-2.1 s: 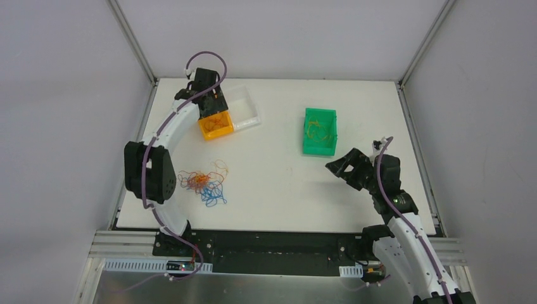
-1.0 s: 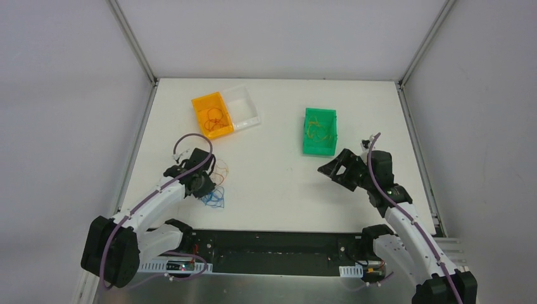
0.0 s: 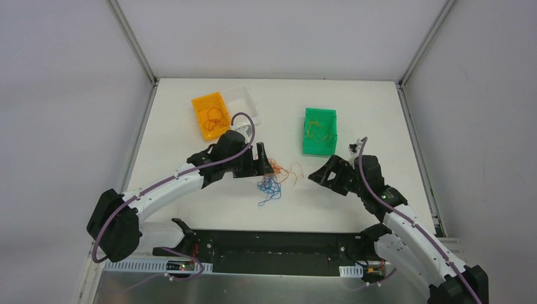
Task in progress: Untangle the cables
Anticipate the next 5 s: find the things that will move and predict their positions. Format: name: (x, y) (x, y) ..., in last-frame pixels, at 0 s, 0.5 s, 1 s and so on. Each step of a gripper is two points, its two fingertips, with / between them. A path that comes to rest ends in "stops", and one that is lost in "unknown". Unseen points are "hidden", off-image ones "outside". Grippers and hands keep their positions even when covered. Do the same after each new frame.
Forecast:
blue cable: (269, 191) (269, 191) (269, 191) (269, 192) (266, 192) (245, 181) (240, 180) (239, 179) (239, 175) (230, 163) (229, 165)
blue cable: (269, 187) (270, 188) (271, 188) (271, 188) (270, 187) (254, 181) (248, 180) (249, 181) stops
blue cable: (269, 182) (270, 183) (271, 183) (273, 184) (275, 184) (261, 180) (255, 178) (256, 179) (266, 182) (279, 179) (272, 181)
yellow cable: (294, 172) (294, 173) (294, 173) (294, 174) (295, 174) (302, 172) (294, 184) (295, 185) (297, 183) (299, 177) (300, 174)
robot's left gripper: (255, 172)/(273, 170) (239, 179)/(261, 179) (245, 191)/(264, 192) (259, 196)/(272, 197) (254, 194)/(255, 194) (229, 174)/(229, 174) (228, 170)/(229, 170) (230, 171)/(230, 171) (220, 161)/(221, 161) (200, 146)/(200, 146) (213, 151)/(213, 152)
robot's right gripper: (309, 177)/(323, 183) (297, 179)/(313, 183) (278, 171)/(295, 171) (272, 172)/(288, 174) (286, 170)/(290, 171) (315, 164)/(320, 166) (290, 169)/(309, 171) (259, 174)/(279, 170) (272, 179)/(294, 175) (308, 180)/(331, 180) (292, 169)/(315, 169)

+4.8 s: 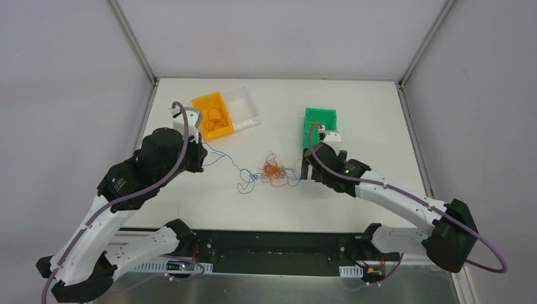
blue cable: (229, 164) (229, 168) (229, 168) (228, 156) (231, 155) (234, 156) (237, 157) hidden hidden (196, 130) (217, 134)
blue cable: (253, 178) (253, 184) (253, 184) (272, 191) (276, 192) (276, 191) (275, 190) (287, 184) (300, 178) (309, 174) (308, 174)
blue cable: (279, 177) (262, 186) (262, 186) (282, 195) (286, 195) (286, 194) (286, 192) (299, 189) (312, 185) (320, 183) (316, 182)
orange cable tangle: (274, 171) (267, 175) (268, 176) (290, 184) (296, 185) (297, 184) (298, 183) (310, 180) (322, 178) (331, 177) (330, 179)
yellow cable: (299, 170) (302, 181) (302, 181) (318, 194) (322, 199) (322, 200) (322, 201) (329, 202) (336, 203) (340, 204) (340, 205)
robot's left gripper: (206, 150)/(207, 150) (215, 152)/(215, 153) (215, 152)/(216, 152) (198, 134)/(198, 134) (176, 116)/(176, 117) (203, 125)/(203, 125) (206, 127)/(206, 127) (183, 120)/(183, 120) (149, 121)/(149, 121) (181, 121)/(182, 121) (211, 121)/(212, 121)
robot's right gripper: (306, 170)/(329, 171) (268, 166)/(287, 166) (233, 160)/(248, 162) (260, 177)/(274, 183) (293, 173)/(309, 180) (294, 177)/(312, 176) (280, 178)/(298, 174) (300, 182)/(302, 181) (340, 175)/(340, 175) (334, 177)/(335, 177) (320, 168)/(339, 176)

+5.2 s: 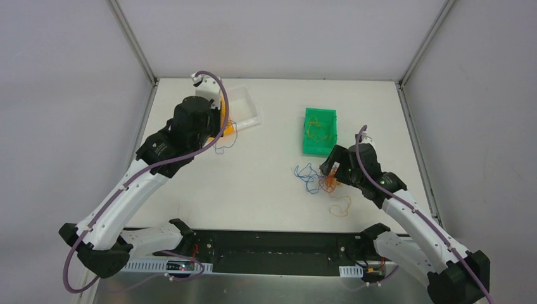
blue cable: (226, 136) (243, 107) (240, 88) (247, 91) (245, 84) (243, 81) (241, 81) (239, 83) (240, 97) (241, 105) (240, 106)
robot's left gripper: (218, 115)/(218, 115) (227, 80)/(227, 80) (232, 49)/(232, 49) (228, 62)/(228, 62) (225, 53)/(225, 53) (221, 36)/(222, 36) (216, 26)/(217, 26) (215, 53)/(215, 53) (229, 85)/(229, 85) (232, 105)/(234, 105) (231, 100)/(245, 100)

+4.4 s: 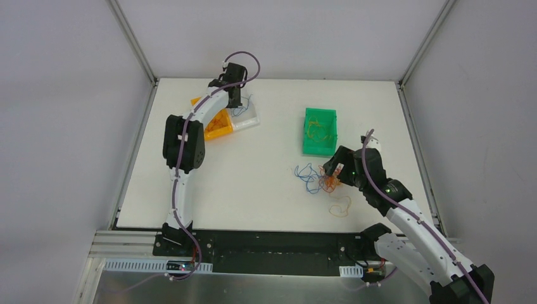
robot's left gripper: (231, 106)/(231, 106) (229, 100)/(243, 100) (234, 98)/(247, 102) (241, 101)/(251, 108) (250, 105)/(250, 105) (242, 98)/(243, 98) (240, 100)/(240, 101) (237, 101)/(247, 104) (244, 103)/(260, 108) (286, 155)/(300, 167) (298, 164)/(313, 178)

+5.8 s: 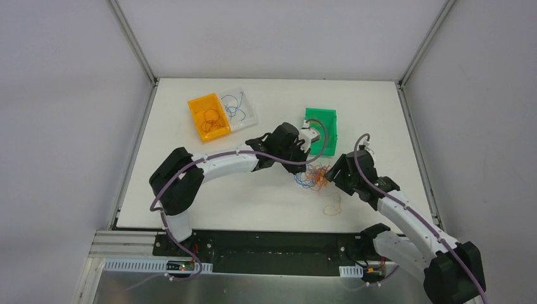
blue cable: (304, 177) (288, 172) (271, 166) (255, 164) (244, 172) (239, 175) (239, 175) (239, 175) (238, 176) (240, 164) (243, 143)
blue cable: (309, 179) (296, 175) (282, 172) (270, 170) (268, 178) (268, 182) stops
orange cable tangle: (319, 176) (319, 176) (323, 176) (325, 176) (309, 176) (300, 176) stops
yellow cable: (332, 204) (323, 202) (315, 199) stops
robot's left gripper: (306, 170)/(306, 170) (304, 171)/(305, 171) (280, 162)/(280, 162) (243, 159)/(243, 159) (235, 160)/(238, 161) (239, 165)/(253, 169) (227, 162)/(250, 167) (221, 173)/(245, 174) (230, 177)/(246, 178) (236, 175)/(237, 175) (237, 136)/(237, 136)
robot's right gripper: (325, 175)/(337, 183) (314, 178)/(323, 184) (333, 179)/(333, 179) (364, 181)/(364, 181) (359, 173)/(369, 185) (319, 173)/(337, 183) (299, 167)/(321, 176) (302, 164)/(324, 173) (304, 164)/(326, 173) (307, 162)/(329, 172) (310, 163)/(331, 173)

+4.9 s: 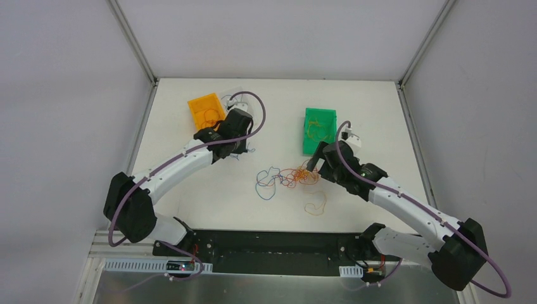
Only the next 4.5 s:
blue cable: (242, 151) (244, 121) (240, 114) (237, 111) (234, 110) stops
robot's left gripper: (238, 144)/(239, 144) (234, 104)/(234, 104) (231, 97)/(231, 97) (227, 103)/(239, 104) (224, 91)/(247, 90) (228, 151)/(252, 155) (236, 166)/(256, 174) (248, 166)/(266, 178) (256, 167)/(272, 181) (275, 164)/(288, 179)
robot's right gripper: (309, 163)/(331, 173) (312, 161)/(334, 171) (313, 158)/(335, 168) (311, 158)/(333, 169) (309, 158)/(331, 168) (306, 166)/(327, 174) (305, 175)/(325, 180) (306, 173)/(325, 178) (311, 173)/(324, 177) (312, 177)/(319, 179)

